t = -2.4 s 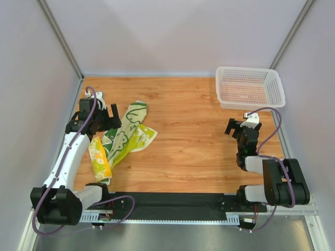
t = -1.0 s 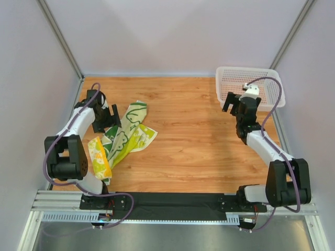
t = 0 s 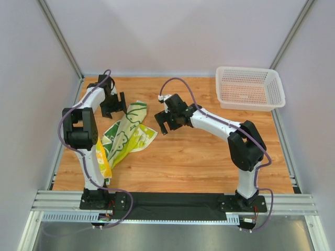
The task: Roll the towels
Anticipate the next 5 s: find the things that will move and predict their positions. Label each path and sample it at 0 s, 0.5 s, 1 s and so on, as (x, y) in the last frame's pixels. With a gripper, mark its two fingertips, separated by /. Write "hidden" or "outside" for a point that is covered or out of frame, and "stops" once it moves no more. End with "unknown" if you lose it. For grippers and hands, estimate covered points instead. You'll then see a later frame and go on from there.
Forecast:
green and cream patterned towel: (121, 134) (121, 134) (119, 115) (109, 94) (113, 102) (130, 111) (146, 121) (153, 125) stops
yellow and lime floral towel: (119, 149) (119, 149) (122, 134) (124, 120) stops
robot's left gripper: (114, 118)/(127, 114) (129, 120)/(129, 120) (120, 93)/(120, 93) (94, 62)/(94, 62) (84, 48)/(84, 48) (155, 110)/(169, 116) (126, 114)/(142, 114) (109, 139)/(122, 134) (103, 143)/(116, 137) (104, 144)/(113, 139) (109, 139)/(109, 139)
robot's right gripper: (163, 132)/(177, 124) (153, 133)/(167, 126) (154, 136)/(169, 130) (158, 138)/(172, 132) (161, 132)/(176, 126) (212, 103)/(229, 108) (198, 120)/(215, 124) (190, 134)/(205, 137) (188, 138)/(203, 142) stops

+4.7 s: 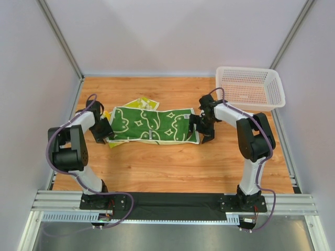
green and cream patterned towel: (153, 125) (153, 127) (152, 127) (149, 120) (148, 120) (148, 123) (148, 123) (148, 122) (152, 115) (167, 126) (171, 138)
robot's left gripper: (105, 143)/(113, 139) (109, 139)/(109, 139) (109, 138)/(109, 138) (105, 124)/(105, 124) (104, 128)/(108, 125) (104, 139)/(109, 136) (102, 139)/(107, 137) (105, 136)/(105, 136) (107, 105)/(107, 105) (119, 138)/(119, 138) (122, 152)/(122, 152)
robot's right gripper: (187, 139)/(201, 143) (188, 139)/(200, 143) (189, 145)/(194, 147) (190, 134)/(190, 134) (190, 126)/(191, 126) (191, 130)/(191, 130) (192, 133)/(192, 133) (192, 133)/(192, 133) (200, 106)/(200, 106) (212, 151)/(212, 151) (220, 154)/(220, 154)

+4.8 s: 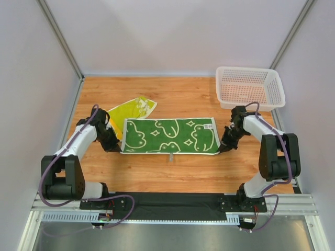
robot's left gripper: (121, 151)/(121, 151) (122, 156)/(122, 156) (123, 135)/(123, 135) (125, 126)/(125, 126) (125, 125)/(125, 125) (126, 123)/(126, 123) (117, 121)/(130, 114) (127, 132)/(135, 129) (130, 140)/(138, 138) (131, 140)/(139, 138) (130, 137)/(138, 134)
robot's right gripper: (218, 153)/(218, 153) (221, 158)/(221, 158) (218, 138)/(218, 138) (216, 133)/(216, 133) (215, 129)/(215, 129) (213, 126)/(217, 129) (219, 120)/(230, 126) (194, 129)/(196, 129) (198, 136)/(199, 136) (196, 133)/(201, 134) (148, 140)/(148, 140)

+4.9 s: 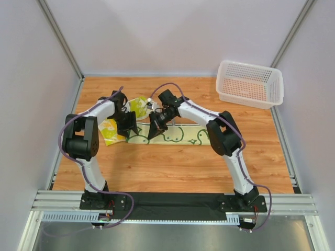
green and cream patterned towel: (175, 134) (175, 134) (174, 134) (172, 135) (170, 135) stops
robot's left gripper: (130, 137)/(138, 134) (129, 139)/(137, 137) (127, 139)/(134, 138) (125, 140)/(132, 138) (123, 138)/(130, 137) (123, 138)/(130, 137) (123, 138)/(130, 137) (123, 137)/(130, 137) (122, 136)/(133, 134) (122, 123)/(134, 121) (121, 125)/(133, 122)
robot's right gripper: (149, 139)/(149, 139) (149, 145)/(149, 145) (153, 146)/(153, 146) (171, 143)/(171, 143) (179, 147)/(179, 147) (191, 148)/(191, 148) (202, 149)/(202, 149) (215, 150)/(215, 150) (222, 142)/(227, 147) (211, 147)/(215, 151) (212, 145)/(214, 148)

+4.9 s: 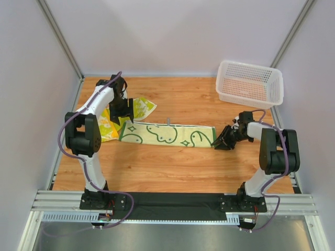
green and cream patterned towel: (168, 135) (175, 135) (178, 135) (181, 135) (175, 135) (170, 134) (168, 135) stops
robot's left gripper: (121, 125)/(133, 122) (121, 125)/(133, 123) (122, 128)/(134, 125) (124, 128)/(136, 124) (124, 127)/(136, 124) (121, 129)/(132, 125) (121, 130)/(132, 126) (121, 130)/(132, 126) (123, 130)/(134, 127) (137, 138)/(147, 134) (144, 136)/(151, 133)
robot's right gripper: (212, 145)/(214, 148) (220, 144)/(220, 144) (237, 137)/(237, 138) (215, 121)/(215, 121) (184, 119)/(185, 119) (163, 127)/(163, 127) (157, 135)/(157, 135) (146, 145)/(151, 143) (146, 131)/(158, 128) (176, 135)/(187, 134) (179, 139)/(189, 139)

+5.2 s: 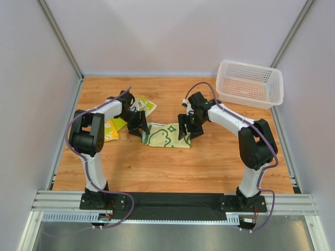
robot's left gripper: (143, 136)/(150, 133) (142, 135)/(149, 132) (145, 134)/(152, 131) (147, 134)/(150, 133) (154, 126)/(154, 126) (154, 122)/(154, 122) (142, 127)/(146, 126) (161, 132)/(161, 132) (153, 139)/(153, 139) (149, 137)/(149, 137) (142, 128)/(142, 128)
robot's right gripper: (179, 139)/(189, 139) (179, 139)/(189, 139) (179, 139)/(189, 139) (180, 140)/(190, 140) (180, 141)/(190, 141) (181, 142)/(191, 142) (180, 142)/(190, 141) (176, 142)/(177, 142) (180, 150)/(182, 151) (180, 151)/(181, 152) (180, 138)/(185, 139)

